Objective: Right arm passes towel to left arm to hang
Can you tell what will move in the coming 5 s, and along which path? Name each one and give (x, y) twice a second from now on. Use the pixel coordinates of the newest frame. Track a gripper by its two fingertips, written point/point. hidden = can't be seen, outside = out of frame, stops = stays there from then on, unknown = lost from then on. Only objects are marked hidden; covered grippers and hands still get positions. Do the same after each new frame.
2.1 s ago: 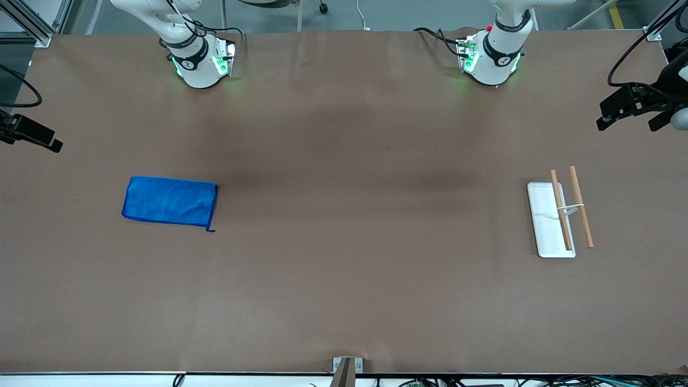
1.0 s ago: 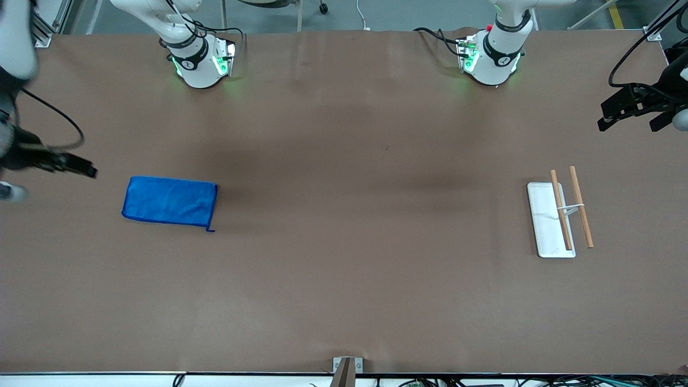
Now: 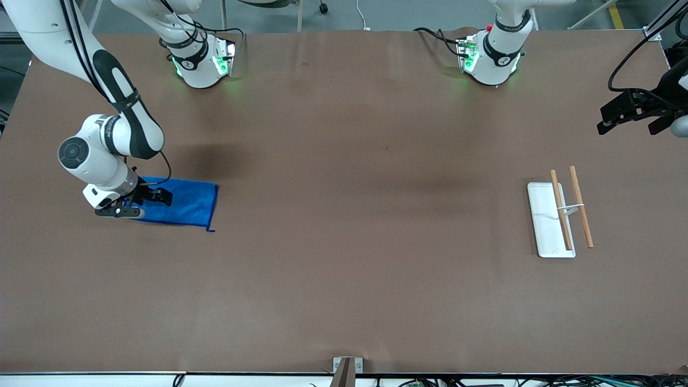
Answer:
blue towel: (171, 201) (168, 201) (165, 201) (165, 200) (196, 193) (249, 182) (331, 166) (374, 147) (389, 144) (404, 131) (405, 131)
robot's left gripper: (601, 131)/(648, 131) (601, 131)/(648, 131) (601, 131)/(648, 131) (601, 132)/(648, 132) (602, 133)/(649, 133) (598, 135)/(644, 135) (567, 134)/(605, 140) (512, 117)/(532, 131) (474, 106)/(478, 123) (460, 105)/(456, 121) (425, 113)/(423, 127)
robot's right gripper: (140, 202)/(167, 203) (151, 201)/(171, 201) (160, 198)/(164, 198) (141, 197)/(145, 197) (159, 193)/(163, 193) (250, 186)/(253, 185) (334, 167)/(336, 166) (373, 145)/(374, 144) (390, 144)/(390, 143) (408, 129)/(408, 128) (408, 129)/(408, 128)

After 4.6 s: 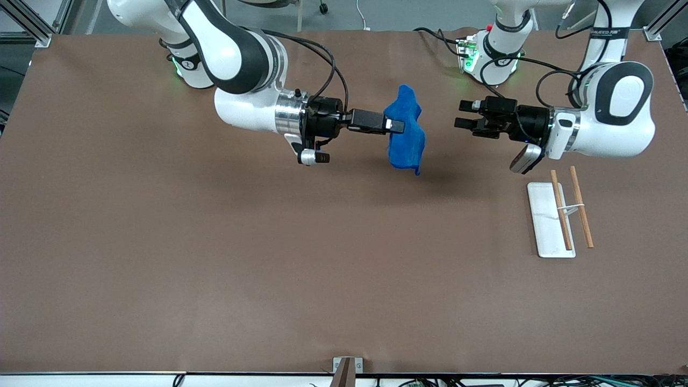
blue towel: (405, 130) (405, 131) (404, 132) (404, 134) (405, 135) (405, 135) (404, 138) (401, 144) (422, 156) (488, 180) (554, 203)
robot's left gripper: (459, 106)/(454, 121) (423, 113)/(421, 127) (426, 122)/(418, 137) (417, 127)/(409, 142) (412, 133)/(405, 147) (415, 138)/(406, 152) (408, 146)/(408, 147) (409, 147)/(409, 148) (413, 152)/(413, 153) (458, 168)/(458, 168) (568, 188)/(569, 188)
robot's right gripper: (408, 129)/(408, 128) (408, 129)/(408, 128) (408, 130)/(408, 129) (408, 132)/(408, 131) (408, 133)/(408, 132) (408, 133)/(408, 132) (408, 133)/(408, 132) (406, 136)/(407, 133) (371, 167)/(374, 159) (305, 203)/(315, 194) (208, 214)/(222, 208)

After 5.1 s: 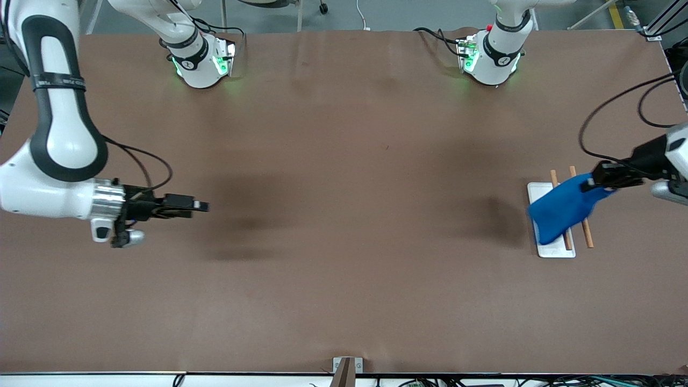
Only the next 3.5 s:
blue towel: (563, 206) (585, 206) (582, 208) (570, 210) (562, 212) stops
robot's left gripper: (579, 189)/(580, 189) (628, 190)/(629, 191) (623, 196)/(624, 196) (617, 207)/(623, 207) (616, 220)/(646, 221) (613, 174)/(654, 173) (626, 139)/(674, 138) (636, 135)/(685, 135)
robot's right gripper: (195, 213)/(210, 207) (106, 195)/(134, 194) (34, 170)/(76, 172) outside/(33, 154) outside/(41, 148) stops

